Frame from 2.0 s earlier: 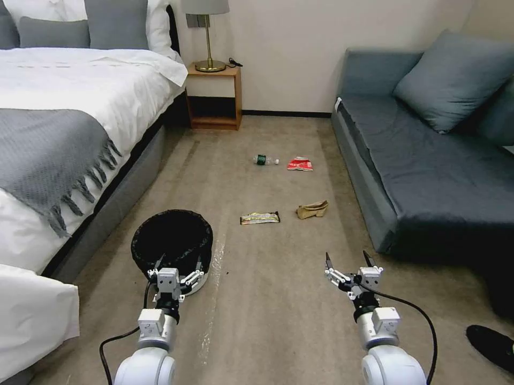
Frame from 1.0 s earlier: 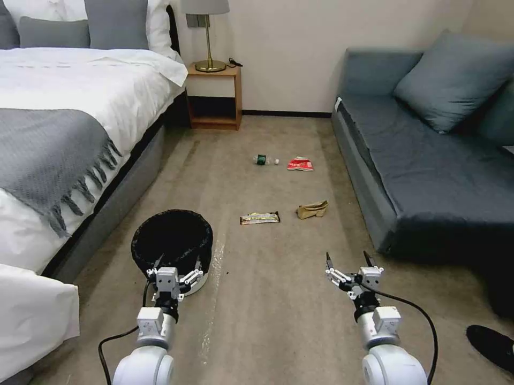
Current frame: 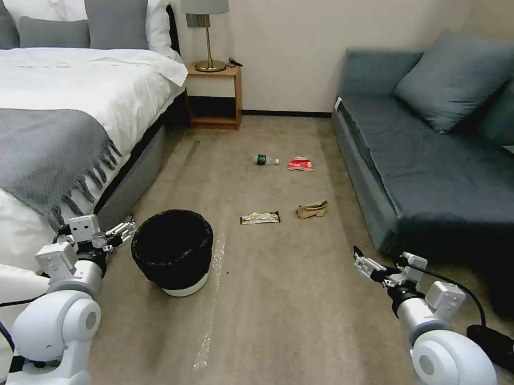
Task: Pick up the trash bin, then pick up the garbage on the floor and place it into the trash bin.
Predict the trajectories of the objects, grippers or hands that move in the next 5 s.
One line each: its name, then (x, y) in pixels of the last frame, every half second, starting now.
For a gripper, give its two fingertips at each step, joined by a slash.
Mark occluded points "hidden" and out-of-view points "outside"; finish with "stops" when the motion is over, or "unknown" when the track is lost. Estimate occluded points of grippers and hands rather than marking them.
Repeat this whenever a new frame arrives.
trash bin with black liner: (172, 252) (172, 252) (172, 252) (172, 252) (173, 252) (177, 250) (160, 245) (145, 245) (149, 250) stops
yellow and silver snack wrapper: (260, 218) (260, 218) (260, 218) (260, 218) (260, 218) (260, 218) (260, 218) (260, 218) (260, 218) (260, 231) (260, 244)
crumpled brown paper bag: (312, 210) (312, 210) (312, 210) (312, 210) (312, 210) (312, 210) (312, 210) (312, 210) (312, 210) (315, 222) (317, 234)
clear plastic bottle with green label: (266, 160) (266, 160) (266, 160) (266, 160) (266, 160) (266, 160) (266, 160) (266, 160) (266, 160) (265, 167) (265, 174)
red and white snack packet: (300, 164) (300, 164) (300, 164) (300, 164) (300, 164) (300, 164) (300, 164) (300, 164) (300, 164) (302, 172) (303, 180)
robot's left gripper: (90, 223)/(133, 215) (85, 227)/(121, 217) (113, 246)/(141, 233) (132, 249)/(157, 239) (145, 248)/(155, 244) (145, 241)/(146, 241) (124, 226)/(125, 226) (103, 227)/(105, 226) (109, 233)/(110, 233) stops

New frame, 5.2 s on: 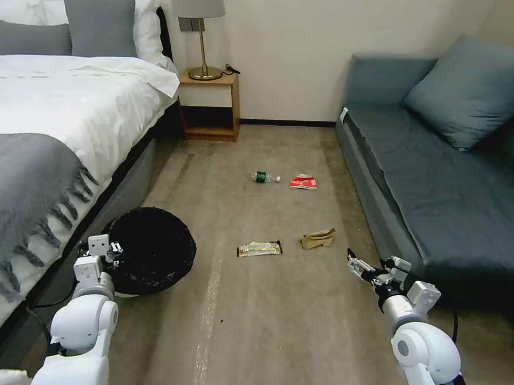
trash bin with black liner: (151, 251) (153, 249) (155, 248) (157, 247) (157, 241) (157, 241) (157, 237) (162, 234) (170, 235) (177, 235) (179, 238)
yellow and silver snack wrapper: (259, 249) (260, 268) (261, 288) (262, 309) (261, 318) (261, 318) (261, 318) (261, 318) (262, 316) (262, 315) (263, 286)
crumpled brown paper bag: (318, 239) (323, 257) (327, 276) (333, 296) (335, 304) stops
clear plastic bottle with green label: (265, 177) (266, 188) (266, 198) (268, 208) (268, 213) stops
red and white snack packet: (304, 183) (306, 194) (309, 204) (312, 215) (313, 220) stops
robot's left gripper: (111, 235)/(113, 235) (116, 233)/(118, 233) (119, 231)/(121, 231) (119, 231)/(121, 230) (121, 221)/(123, 221) (123, 227)/(125, 227) (116, 220)/(118, 220) (129, 219)/(131, 219) (140, 218)/(142, 218) stops
robot's right gripper: (382, 260)/(350, 250) (379, 261)/(348, 250) (379, 262)/(348, 252) (377, 262)/(346, 253) (353, 239)/(325, 244) (293, 250)/(276, 269) (262, 287)/(249, 311) (261, 300)/(248, 324) (271, 300)/(259, 324) (267, 306)/(260, 320) (264, 299)/(263, 300)

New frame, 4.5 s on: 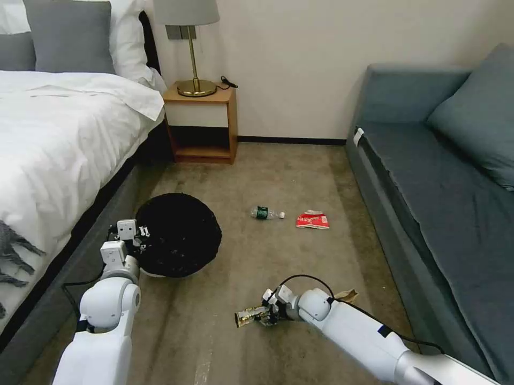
trash bin with black liner: (177, 235) (179, 238) (181, 241) (197, 243) (203, 242) (204, 242) (197, 243) (195, 245) (199, 248) stops
yellow and silver snack wrapper: (262, 315) (263, 286) (264, 257) (223, 230) (213, 233) (201, 250) (188, 260) (186, 262) (188, 265) stops
crumpled brown paper bag: (335, 305) (335, 305) (335, 305) (335, 305) (335, 305) (335, 305) (335, 305) (335, 305) (335, 305) (331, 294) (327, 280)
robot's left gripper: (142, 219)/(143, 219) (141, 222)/(142, 221) (150, 225)/(152, 224) (163, 225)/(164, 225) (173, 221)/(175, 221) (173, 223)/(175, 223) (163, 225)/(164, 225) (166, 226)/(167, 226) (167, 228)/(168, 228) (171, 228)/(172, 228) (171, 228)/(172, 228)
robot's right gripper: (267, 306)/(260, 320) (264, 299)/(263, 300) (260, 247)/(260, 247) (219, 222)/(219, 222) (207, 225)/(206, 225) (223, 227)/(209, 233) (268, 236)/(247, 253) (335, 271)/(320, 292) (341, 289)/(331, 314) (337, 296)/(329, 314) (332, 298)/(329, 304)

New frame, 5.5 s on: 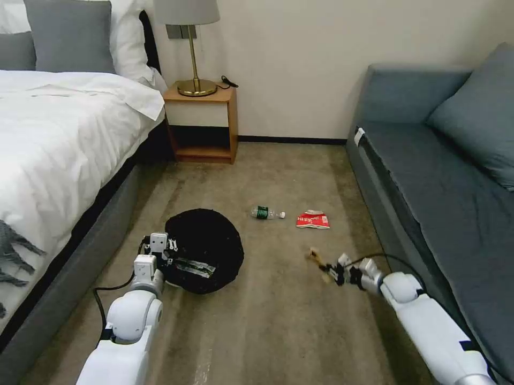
trash bin with black liner: (203, 251) (211, 251) (217, 250) (218, 249) (215, 247) (204, 244) (190, 248) (193, 251) (196, 254) (198, 255) (200, 257)
yellow and silver snack wrapper: (193, 267) (200, 266) (205, 265) (206, 264) (203, 263) (191, 263) (178, 269) (181, 271) (183, 274) (185, 275) (187, 276)
crumpled brown paper bag: (323, 265) (276, 240) (243, 228) (231, 235) (218, 244) (203, 253) (190, 257) (193, 259) (196, 263) (198, 263) (200, 265)
clear plastic bottle with green label: (267, 213) (267, 213) (267, 213) (267, 213) (267, 213) (267, 213) (267, 213) (268, 218) (270, 230) (272, 242) (273, 259)
red and white snack packet: (312, 220) (312, 220) (312, 220) (312, 220) (312, 220) (312, 220) (312, 220) (314, 224) (319, 238) (323, 251) (328, 269)
robot's left gripper: (172, 230)/(173, 230) (180, 227)/(181, 227) (190, 227)/(191, 228) (189, 226)/(190, 226) (186, 227)/(187, 227) (169, 225)/(170, 225) (158, 230)/(159, 230) (161, 232)/(163, 232) (165, 236)/(166, 236) (167, 236)/(169, 236) (169, 237)/(171, 237)
robot's right gripper: (321, 261)/(321, 261) (283, 230)/(282, 230) (235, 229)/(234, 229) (233, 239)/(228, 243) (246, 227)/(228, 240) (312, 218)/(287, 223) (343, 236)/(317, 236) (338, 236)/(312, 238) (337, 237)/(311, 239) stops

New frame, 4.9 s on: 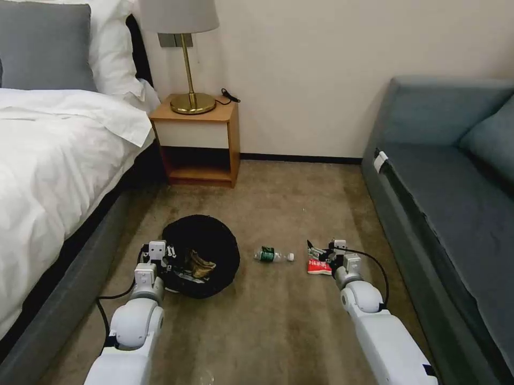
yellow and silver snack wrapper: (187, 276) (188, 275) (189, 274) (180, 272) (177, 272) (178, 274) (179, 276) (180, 277) (185, 272) (192, 271) (194, 272)
clear plastic bottle with green label: (273, 255) (275, 274) (276, 292) (276, 292) (276, 292) (277, 293) (277, 287) (274, 254) (245, 240) (216, 245) (202, 256)
red and white snack packet: (327, 265) (332, 285) (338, 304) stops
robot's left gripper: (169, 237)/(170, 237) (172, 237)/(174, 237) (171, 236)/(172, 236) (161, 232)/(162, 232) (157, 235)/(158, 235) (164, 237)/(165, 237) (162, 238)/(163, 238) (162, 239)/(164, 239) (165, 231)/(167, 232) (174, 233)/(175, 233) (176, 236)/(177, 236)
robot's right gripper: (334, 239)/(309, 241) (333, 237)/(307, 240) (316, 233)/(292, 241) (292, 240)/(273, 256) (276, 268)/(263, 290) (273, 276)/(263, 295) (269, 284)/(265, 291) (268, 250)/(263, 255) (241, 223)/(235, 226) (210, 228)/(204, 230) (216, 235)/(199, 241)

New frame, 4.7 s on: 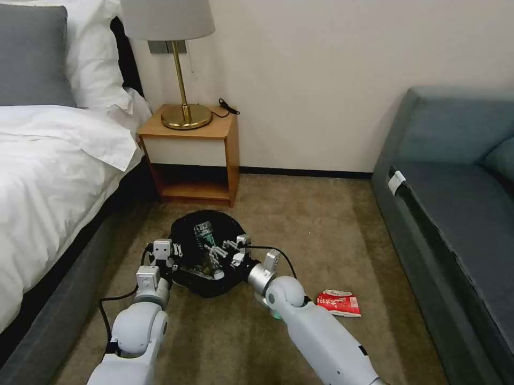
clear plastic bottle with green label: (210, 249) (196, 261) (189, 265) (188, 265) (188, 266) (188, 266) (189, 265) (190, 266) (194, 267) (201, 267) (203, 265)
red and white snack packet: (338, 304) (338, 304) (338, 304) (338, 304) (338, 304) (338, 305) (336, 306) (323, 293) (284, 255) (242, 232) (230, 243)
robot's left gripper: (176, 233)/(178, 234) (175, 236)/(177, 236) (169, 233)/(171, 233) (169, 233)/(170, 233) (171, 233)/(172, 234) (172, 234)/(174, 234) (171, 234)/(172, 234) (172, 234)/(173, 234) (176, 235)/(178, 235) (188, 233)/(189, 233) (187, 231)/(188, 231)
robot's right gripper: (211, 237)/(201, 241) (220, 237)/(199, 247) (245, 247)/(226, 266) (315, 267)/(304, 291) (337, 285)/(327, 308) (340, 290)/(332, 311) (334, 298)/(332, 307) (326, 288)/(326, 288) (285, 237)/(285, 237) (240, 217)/(240, 217) (231, 233)/(227, 236)

